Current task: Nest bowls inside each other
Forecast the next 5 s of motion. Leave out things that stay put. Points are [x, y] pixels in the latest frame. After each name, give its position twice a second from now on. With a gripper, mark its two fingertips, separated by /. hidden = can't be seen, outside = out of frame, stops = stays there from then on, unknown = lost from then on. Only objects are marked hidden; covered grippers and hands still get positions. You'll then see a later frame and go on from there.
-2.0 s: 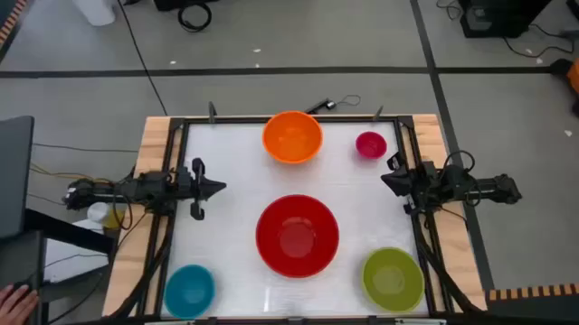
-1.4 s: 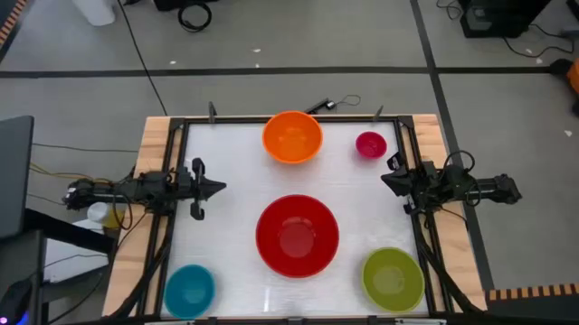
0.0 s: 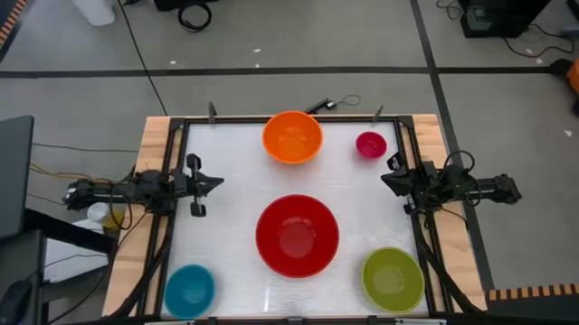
orange bowl: [292, 137] [292, 137] [292, 137] [292, 137] [292, 137] [292, 137] [294, 143] [295, 133] [301, 190] [302, 223] [299, 229]
robot's left gripper: [223, 181]/[223, 181] [223, 181]/[223, 181] [213, 164]/[214, 164] [215, 149]/[218, 152] [231, 143]/[235, 149] [237, 145]/[242, 151] [236, 148]/[241, 154] [236, 145]/[241, 151] [235, 140]/[241, 147] stops
robot's right gripper: [382, 177]/[381, 176] [382, 166]/[382, 165] [409, 136]/[409, 135] [360, 149]/[362, 147] [327, 129]/[335, 125] [313, 131]/[322, 127] [316, 133]/[317, 132] [315, 119]/[316, 118] [320, 169]/[321, 168] [314, 203]/[315, 201] [311, 204]/[313, 200]

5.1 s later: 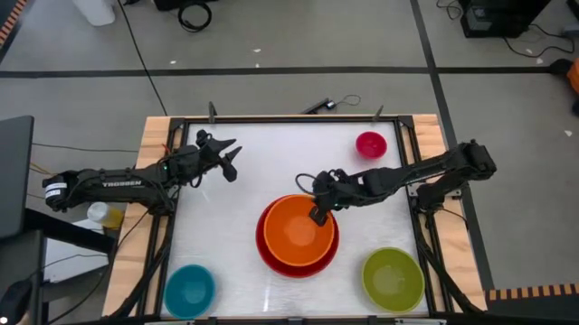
green bowl: [393, 280] [393, 280] [393, 280] [393, 280] [393, 280] [390, 276] [385, 270] [382, 265] [382, 265] [381, 267] [380, 276]
robot's left gripper: [237, 140]/[242, 147] [246, 152]/[249, 160] [253, 178]/[252, 188] [252, 188]/[250, 197] [252, 187]/[250, 197] [252, 185]/[250, 195] [246, 160]/[248, 170] [234, 175]/[234, 184] [251, 180]/[251, 194] [255, 182]/[255, 197] [256, 177]/[256, 193]
robot's right gripper: [311, 198]/[314, 194] [313, 205]/[315, 201] [297, 221]/[299, 217] [338, 228]/[339, 222] [378, 255]/[379, 249] [391, 265]/[393, 251] [381, 245]/[382, 238] [381, 237]/[383, 229] [377, 235]/[383, 222] [383, 239]/[387, 228] [384, 253]/[385, 251]

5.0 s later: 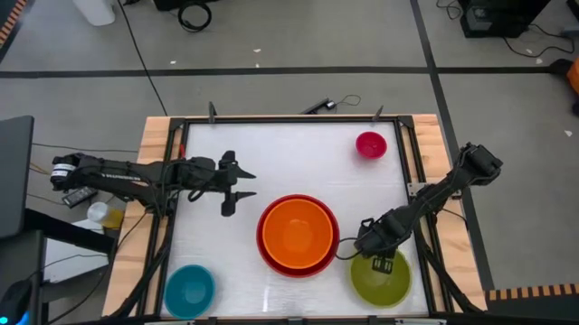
green bowl: [380, 276] [350, 253] [305, 231] [307, 228] [308, 225] [302, 237] stops
robot's left gripper: [256, 177]/[256, 193] [257, 177]/[257, 192] [257, 176]/[257, 192] [257, 176]/[257, 192] [257, 177]/[257, 192] [257, 177]/[257, 192] [257, 177]/[257, 192] [257, 176]/[257, 191] [255, 178]/[255, 193] [226, 202]/[230, 213] [180, 245]/[188, 254]
robot's right gripper: [384, 253]/[385, 251] [354, 229]/[354, 228] [316, 212]/[317, 210] [315, 215]/[316, 213] [311, 208]/[315, 202] [312, 218]/[316, 212] [305, 213]/[309, 205] [297, 239]/[299, 231] [295, 213]/[298, 205] [297, 214]/[301, 205] [303, 232]/[305, 222]

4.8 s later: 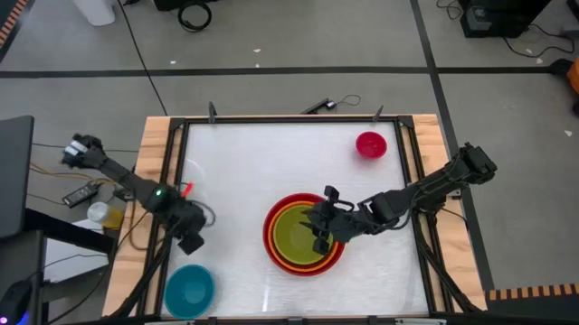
teal bowl: [189, 292] [189, 292] [191, 294] [200, 287] [236, 247] [272, 213] [293, 208] [296, 219] [295, 231] [297, 241] [305, 240]
robot's left gripper: [182, 240]/[190, 249] [185, 256]/[189, 267] [189, 274]/[188, 284] [208, 266]/[207, 267] [233, 226]/[233, 227] [260, 191]/[260, 192] [278, 191]/[279, 192] [283, 195]/[283, 196] [276, 205]/[282, 215] [264, 218]/[270, 231] [265, 215]/[271, 227]
robot's right gripper: [300, 223]/[302, 214] [307, 240]/[308, 230] [315, 248]/[317, 239] [306, 249]/[308, 241] [296, 233]/[298, 223] [294, 205]/[299, 192] [291, 215]/[298, 197] [301, 192]/[307, 186] [297, 198]/[299, 196] [295, 220]/[296, 217] [302, 223]/[305, 218]

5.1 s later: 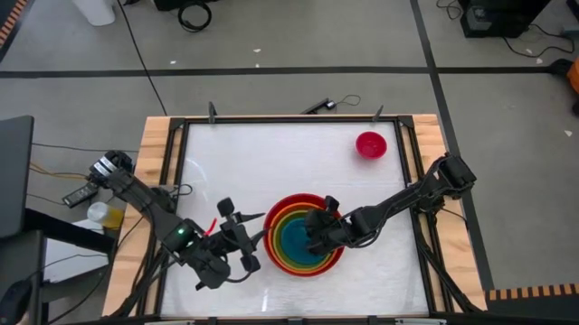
small pink bowl: [371, 145] [371, 145] [371, 145] [371, 145] [369, 144] hidden [318, 179] [315, 203] [309, 227] [304, 230] [304, 231]
robot's left gripper: [265, 213]/[271, 226] [263, 207]/[269, 218] [263, 204]/[269, 216] [273, 197]/[279, 207] [275, 195]/[280, 205] [275, 193]/[281, 203] [273, 193]/[279, 203] [272, 190]/[278, 200] [272, 190]/[278, 200] [263, 188]/[271, 198] [244, 173]/[252, 180]
robot's right gripper: [302, 224]/[305, 217] [310, 217]/[316, 207] [324, 205]/[330, 196] [357, 167]/[365, 160] [356, 157]/[363, 151] [363, 156]/[365, 154] [331, 169]/[332, 168] [315, 224]/[315, 223] [316, 245]/[316, 236] [330, 204]/[332, 193] [330, 186]/[332, 180]

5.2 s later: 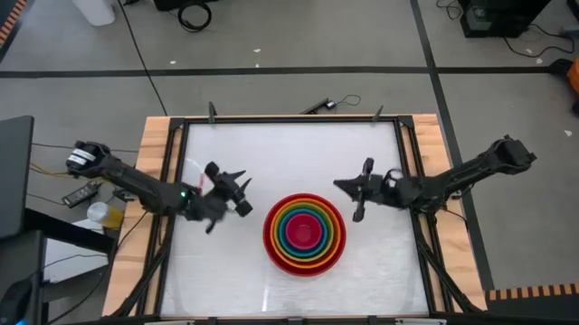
robot's left gripper: [246, 172]/[252, 178] [245, 157]/[246, 162] [230, 167]/[231, 170] [223, 168]/[224, 171] [227, 174]/[228, 176] [227, 174]/[228, 176] [227, 175]/[227, 175] [220, 183]/[220, 183] [227, 187]/[227, 188] stops
robot's right gripper: [333, 183]/[333, 182] [362, 169]/[362, 169] [371, 171]/[371, 171] [382, 165]/[382, 165] [370, 178]/[370, 178] [363, 178]/[363, 178] [364, 174]/[364, 172] stops

